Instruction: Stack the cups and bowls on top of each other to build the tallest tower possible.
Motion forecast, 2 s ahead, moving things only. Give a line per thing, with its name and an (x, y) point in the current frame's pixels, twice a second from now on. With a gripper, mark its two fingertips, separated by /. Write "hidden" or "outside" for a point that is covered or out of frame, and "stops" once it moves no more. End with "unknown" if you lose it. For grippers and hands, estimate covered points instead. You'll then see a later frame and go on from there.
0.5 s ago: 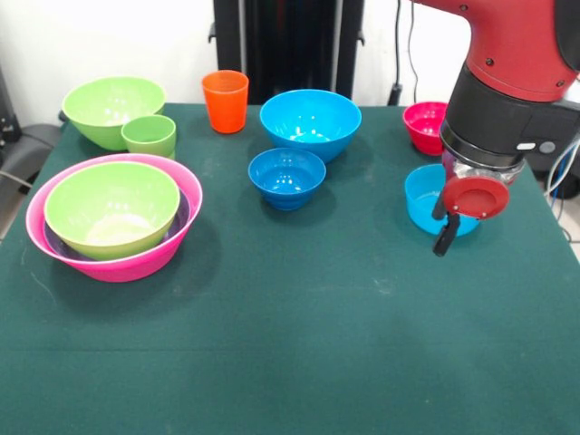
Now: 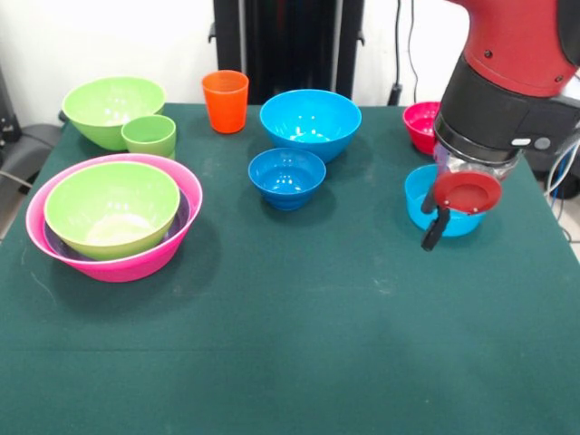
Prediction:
gripper: (416, 231)/(417, 203) (426, 219)/(425, 191) (452, 184)/(451, 158) (487, 170)/(484, 145) (509, 177)/(505, 152)

